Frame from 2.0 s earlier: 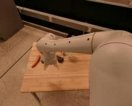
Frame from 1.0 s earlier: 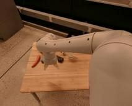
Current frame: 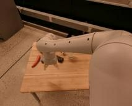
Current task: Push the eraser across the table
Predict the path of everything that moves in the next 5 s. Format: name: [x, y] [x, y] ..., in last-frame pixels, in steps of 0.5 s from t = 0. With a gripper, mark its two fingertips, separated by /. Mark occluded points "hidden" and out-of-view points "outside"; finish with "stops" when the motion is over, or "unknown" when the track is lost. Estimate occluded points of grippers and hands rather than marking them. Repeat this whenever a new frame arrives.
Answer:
robot's right gripper: [46, 70]/[59, 69] [46, 70]/[59, 69] [46, 70]/[59, 69] [47, 67]/[60, 66] [51, 62]/[63, 62] [53, 55]/[65, 55] [54, 52]/[66, 53] [54, 52]/[66, 53] [53, 51]/[64, 51] [54, 52]/[65, 52] [55, 50]/[65, 50]

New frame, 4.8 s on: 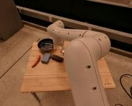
robot's right gripper: [55, 50]/[65, 51] [54, 51]/[64, 51] [53, 52]/[63, 54] [55, 52]/[64, 54] [55, 54]/[64, 56] [55, 55]/[64, 57] [52, 55]/[62, 57] [52, 55]/[62, 56] [55, 50]/[65, 51] [53, 54]/[63, 55] [53, 55]/[63, 56]

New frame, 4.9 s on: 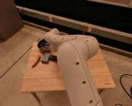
robot's right gripper: [53, 55]/[63, 56] [53, 56]/[63, 56] [52, 56]/[62, 57] [51, 57]/[61, 58] [52, 57]/[62, 58] [54, 54]/[64, 55] [52, 56]/[62, 57] [51, 58]/[61, 58] [50, 58]/[61, 59] [50, 59]/[61, 60] [55, 56]/[65, 57]

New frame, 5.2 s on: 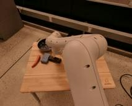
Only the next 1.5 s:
black eraser: [55, 60] [54, 60] [52, 63] [49, 65]
blue-gray sponge: [45, 58] [45, 59] [43, 59] [42, 59]
robot's right gripper: [55, 57]/[65, 57] [54, 59]/[64, 59] [51, 62]/[62, 62] [49, 64]/[60, 65]

